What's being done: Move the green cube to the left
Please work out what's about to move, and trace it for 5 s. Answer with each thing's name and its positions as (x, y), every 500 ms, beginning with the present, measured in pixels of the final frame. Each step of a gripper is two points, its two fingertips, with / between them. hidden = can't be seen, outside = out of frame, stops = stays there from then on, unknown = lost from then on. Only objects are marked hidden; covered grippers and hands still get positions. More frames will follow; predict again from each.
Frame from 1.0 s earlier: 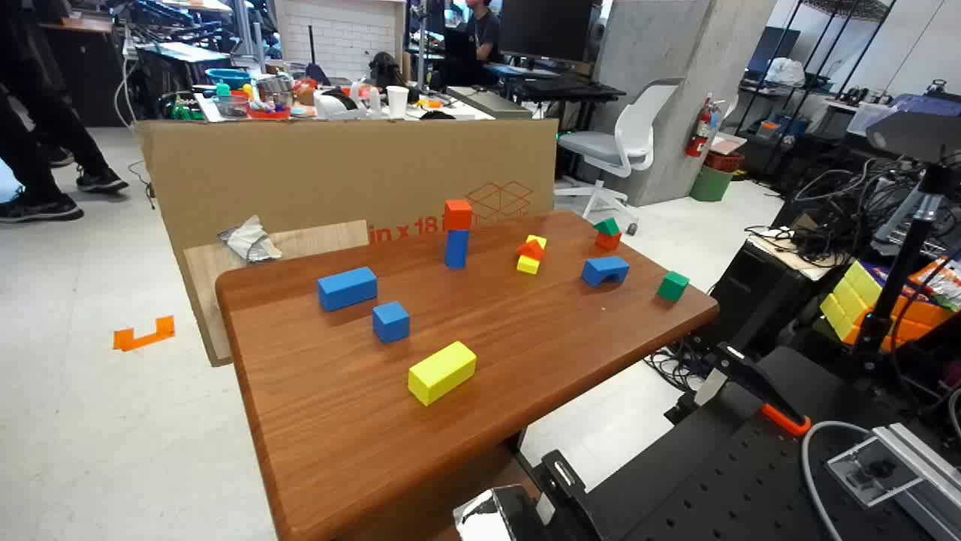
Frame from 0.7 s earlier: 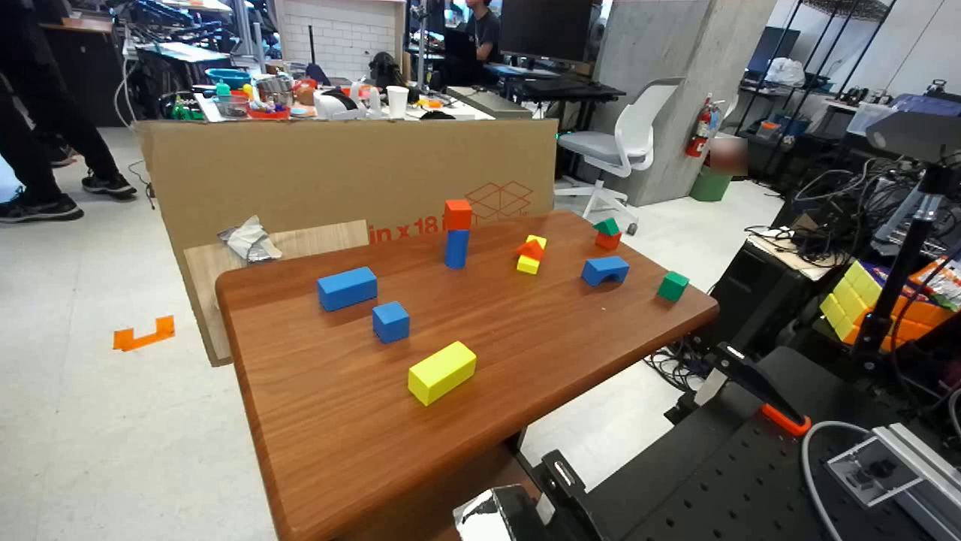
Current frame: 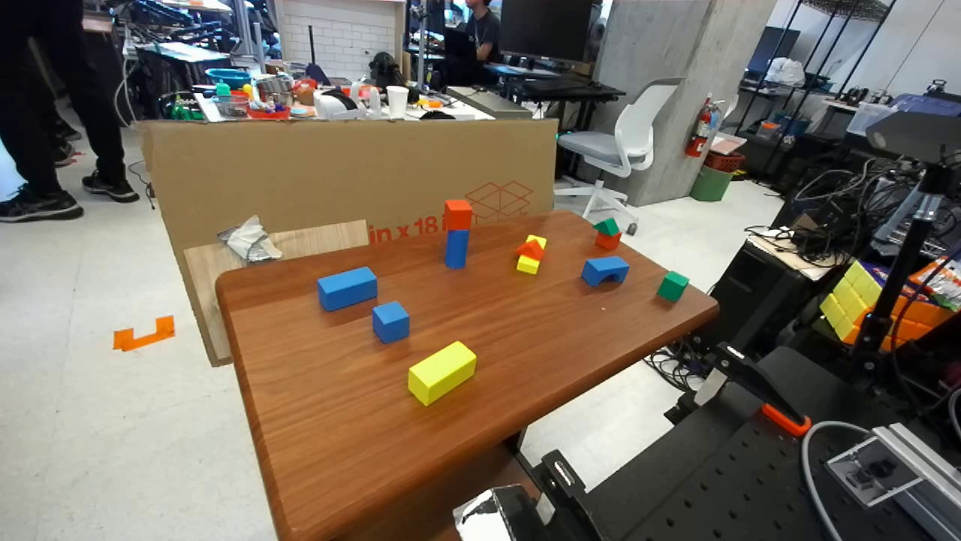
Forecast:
gripper: outside outside outside (904, 111)/(851, 125) (791, 123)/(749, 139) (736, 179)/(701, 198) (712, 225)/(679, 246) (709, 252)/(677, 274) (698, 262)/(667, 285) (684, 283)/(665, 300) (690, 291)/(679, 301)

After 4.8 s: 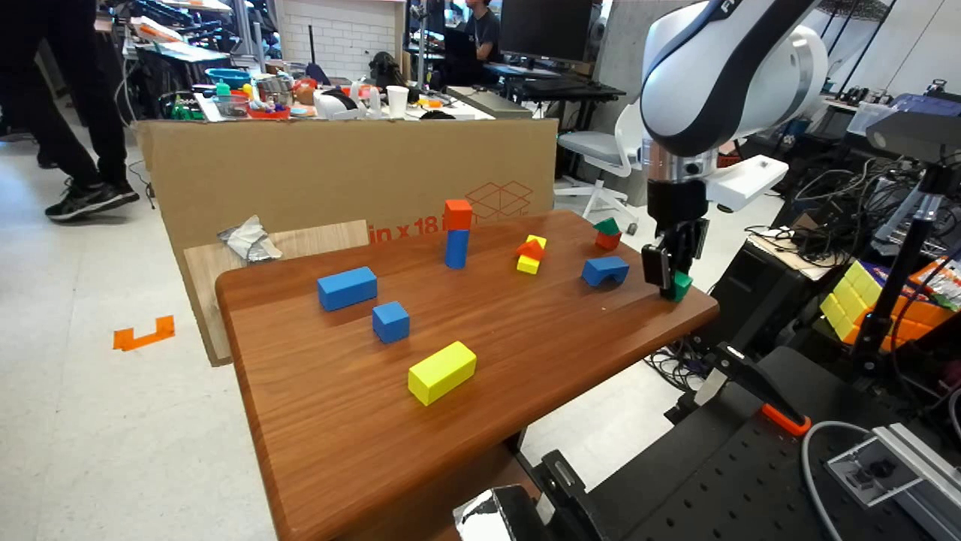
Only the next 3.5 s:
green cube: (676, 286) (653, 287) (630, 289) (605, 294) (575, 312) (559, 324) stops
gripper: (680, 289)/(669, 299) (699, 286)/(687, 295) (651, 283)/(637, 290) (607, 301)/(591, 308) (578, 318)/(560, 327) (565, 328)/(545, 337) (600, 312)/(556, 331) (658, 274)/(612, 297)

